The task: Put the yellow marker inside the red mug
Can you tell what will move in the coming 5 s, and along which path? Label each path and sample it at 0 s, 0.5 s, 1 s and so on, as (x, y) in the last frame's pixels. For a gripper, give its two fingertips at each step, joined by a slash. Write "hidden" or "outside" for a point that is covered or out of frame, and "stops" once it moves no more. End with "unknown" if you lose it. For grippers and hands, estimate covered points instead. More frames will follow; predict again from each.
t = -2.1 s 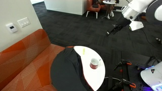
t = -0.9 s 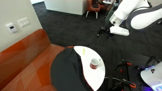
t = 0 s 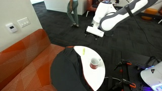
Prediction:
gripper: (94, 40)/(86, 37) (90, 42)/(83, 40) (88, 43)/(82, 41) (89, 45)/(82, 44) (89, 46)/(82, 45) (89, 47)/(82, 46) (88, 49)/(82, 49) (87, 51)/(82, 50) (85, 51)/(83, 51) (85, 51)/(83, 51) (86, 48)/(84, 48)

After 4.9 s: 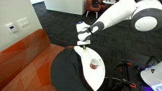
yellow marker: (84, 49) (84, 48) (83, 47) (83, 47) (87, 50) (90, 53) (88, 57) (87, 55) (86, 55) (85, 59) (84, 64)
gripper: (85, 49)/(84, 49) (87, 46)/(86, 47) (88, 46)/(86, 47) (83, 47)/(82, 48) (85, 47)/(84, 49) (89, 53)/(89, 54) (87, 56)/(86, 58) (86, 54)/(85, 55) (85, 53)/(84, 54) (84, 57)/(82, 57) (84, 59)/(82, 60)

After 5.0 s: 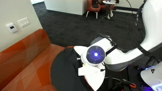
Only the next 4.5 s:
yellow marker: (84, 64) hidden hidden hidden hidden (97, 55) (95, 59) (95, 62) hidden hidden
gripper: (84, 59)/(82, 60) (89, 57)/(86, 57) (93, 55)/(91, 54) (96, 54)/(94, 53) (98, 55)/(96, 54) (97, 57)/(95, 57) (95, 58)/(94, 57) (97, 59)/(92, 57) (101, 58)/(92, 54) (104, 53)/(96, 48)

